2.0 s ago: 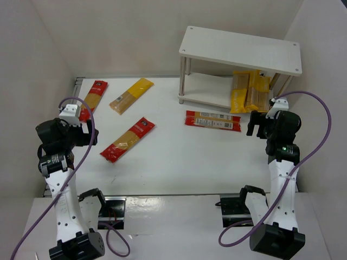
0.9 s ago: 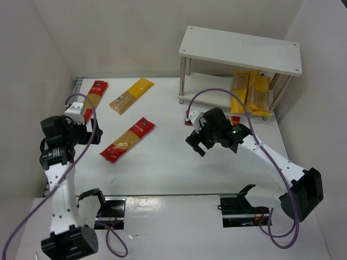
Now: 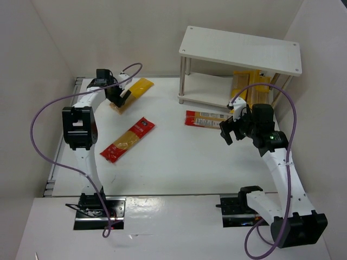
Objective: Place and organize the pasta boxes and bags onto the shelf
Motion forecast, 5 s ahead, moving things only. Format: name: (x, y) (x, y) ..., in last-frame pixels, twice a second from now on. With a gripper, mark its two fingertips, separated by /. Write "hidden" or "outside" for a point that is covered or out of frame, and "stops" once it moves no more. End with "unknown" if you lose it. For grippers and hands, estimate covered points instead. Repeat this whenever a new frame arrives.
yellow spaghetti bag: (131, 96) (131, 96) (133, 94) (130, 97) (129, 117) (147, 148) stops
robot's left gripper: (113, 94)/(124, 103) (122, 93)/(131, 103) (123, 95)/(132, 104) (123, 99)/(124, 101) (126, 108)/(128, 111) (132, 126)/(132, 126) (85, 120)/(104, 123) (65, 130)/(86, 128) (67, 130)/(88, 129) stops
robot's right gripper: (221, 134)/(237, 122) (224, 133)/(239, 122) (224, 133)/(240, 123) (224, 133)/(240, 122) (222, 134)/(238, 122) (213, 139)/(226, 124) (182, 155)/(185, 136) (162, 145)/(160, 127) (157, 151)/(148, 135) (160, 154)/(148, 141) (156, 153)/(145, 140)

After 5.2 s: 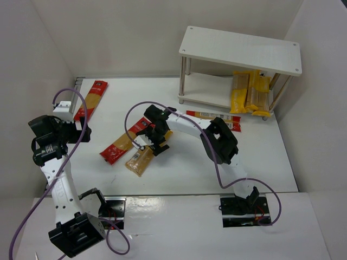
yellow spaghetti bag: (149, 150) (149, 150) (150, 152) (165, 151) (187, 140) (191, 140) (190, 141) (193, 134) (208, 114) (221, 96) (222, 88)
robot's right gripper: (157, 154)/(146, 141) (157, 154)/(145, 142) (151, 148)/(149, 147) (161, 156)/(160, 150) (191, 139)/(195, 134) (188, 144)/(194, 136) (186, 148)/(193, 136) (190, 142)/(194, 136) (204, 119)/(210, 113) (219, 102)/(225, 99) (217, 94)/(223, 92)

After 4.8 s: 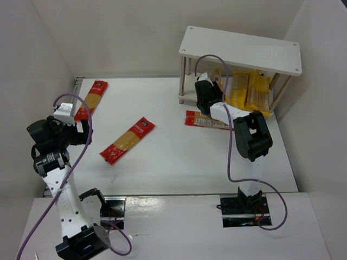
yellow spaghetti bag: (224, 91) (220, 85) (227, 83) (229, 85) (234, 89) (230, 91) stops
robot's right gripper: (218, 97)/(224, 94) (218, 89)/(223, 86) (226, 83)/(231, 80) (229, 87)/(234, 83) (227, 91)/(238, 85) (215, 101)/(230, 94) (218, 118)/(237, 112) (241, 122)/(261, 122) stops

